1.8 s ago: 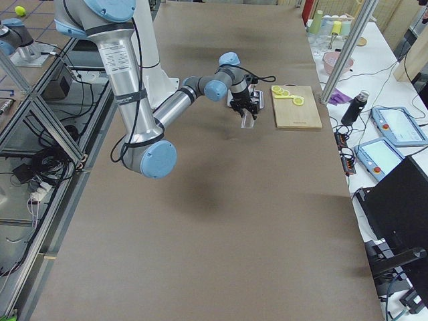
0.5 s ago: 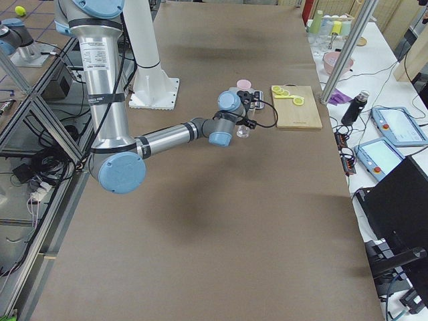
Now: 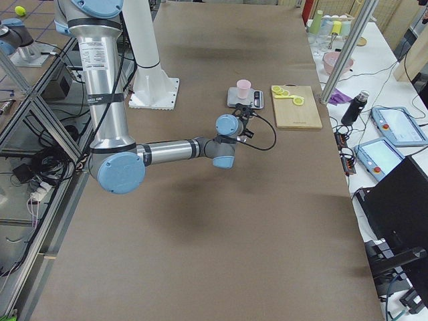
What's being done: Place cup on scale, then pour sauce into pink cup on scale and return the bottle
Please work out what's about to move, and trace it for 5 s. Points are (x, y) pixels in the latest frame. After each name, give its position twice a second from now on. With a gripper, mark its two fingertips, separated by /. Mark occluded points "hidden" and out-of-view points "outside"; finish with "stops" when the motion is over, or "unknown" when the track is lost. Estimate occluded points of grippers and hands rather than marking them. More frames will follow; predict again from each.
clear glass sauce bottle: (245, 125) (245, 128) (245, 129) (245, 130) (245, 131) (245, 132) (244, 133) stops
robot's right gripper: (238, 128)/(249, 134) (237, 130)/(248, 136) (237, 131)/(249, 136) (238, 132)/(249, 137) (237, 133)/(248, 138) (238, 135)/(249, 140) (238, 135)/(249, 140) (238, 136)/(249, 141) (236, 135)/(251, 142) (235, 136)/(251, 143) (233, 139)/(248, 147)

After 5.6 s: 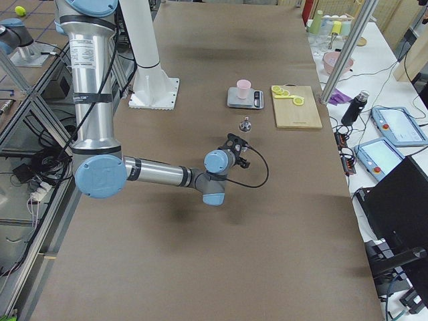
robot's right gripper: (229, 153)/(245, 162) (236, 170)/(250, 183) (247, 196)/(257, 215) (261, 207)/(268, 228) (272, 199)/(277, 220) (270, 189)/(271, 209) (254, 202)/(251, 223) (246, 214)/(242, 234) (247, 211)/(245, 232) (243, 211)/(240, 232) (243, 207)/(241, 229)

